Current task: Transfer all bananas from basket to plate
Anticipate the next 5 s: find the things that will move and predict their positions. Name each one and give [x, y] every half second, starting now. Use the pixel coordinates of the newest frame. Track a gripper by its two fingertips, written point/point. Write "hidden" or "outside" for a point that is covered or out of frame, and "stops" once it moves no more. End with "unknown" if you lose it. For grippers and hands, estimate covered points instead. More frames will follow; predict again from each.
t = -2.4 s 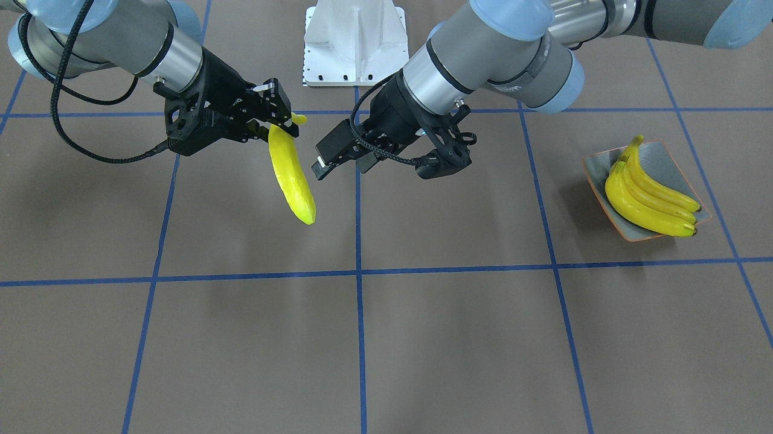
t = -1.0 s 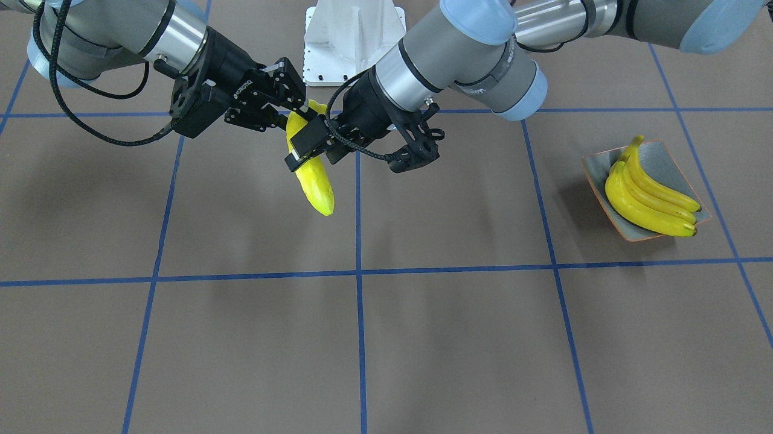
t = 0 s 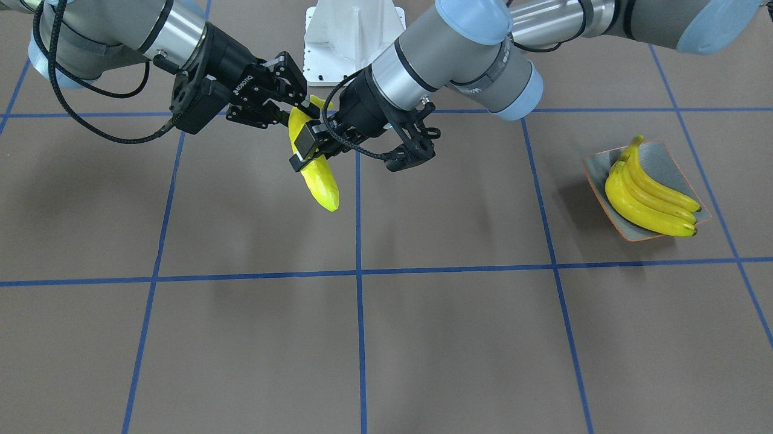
yellow banana: [313, 156] [371, 155] [428, 154] [486, 153] [565, 147] [643, 141] [683, 142] [691, 146] [694, 149] [693, 154] [691, 159]
robot's left gripper: [314, 162]/[294, 166] [310, 161]/[294, 163] [364, 165]/[350, 169] [481, 164]/[468, 169] [592, 159]/[578, 165] [668, 149]/[653, 158] [687, 150]/[673, 162] [698, 156]/[685, 170] [701, 159]/[688, 172] [698, 165]/[686, 179] [697, 169]/[684, 182]
robot's right gripper: [318, 117]/[303, 128] [321, 106]/[293, 130] [296, 108]/[263, 137] [259, 139]/[226, 161] [242, 157]/[210, 175] [241, 164]/[208, 180] [250, 166]/[216, 182] [259, 166]/[225, 182] stops

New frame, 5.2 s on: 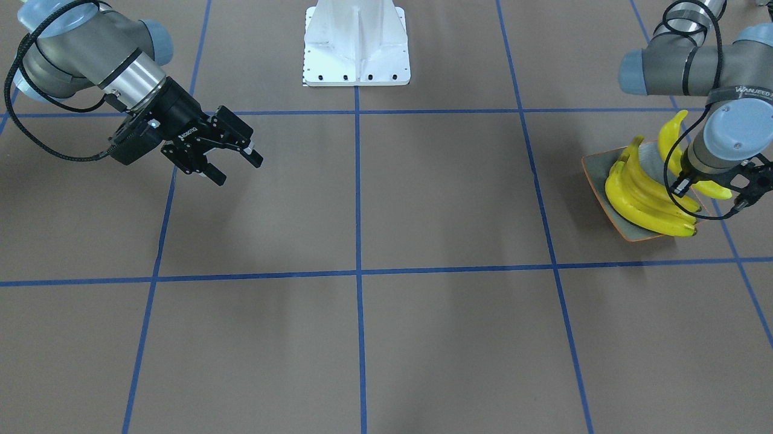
yellow banana: [691, 160] [682, 167] [672, 173] stops
robot's left gripper: [696, 169]/[683, 182] [689, 166]/[675, 182] [701, 156]/[670, 188] [704, 150]/[671, 182] [738, 143]/[696, 167] [763, 145]/[713, 155] outside/[721, 149] outside/[751, 153] outside/[754, 151] outside/[745, 147] outside/[744, 147]
robot's right gripper: [260, 165]/[226, 182] [260, 166]/[226, 182] [260, 166]/[227, 182] [259, 166]/[225, 182] [200, 190]/[166, 200] [75, 210]/[38, 216] outside outside outside outside outside

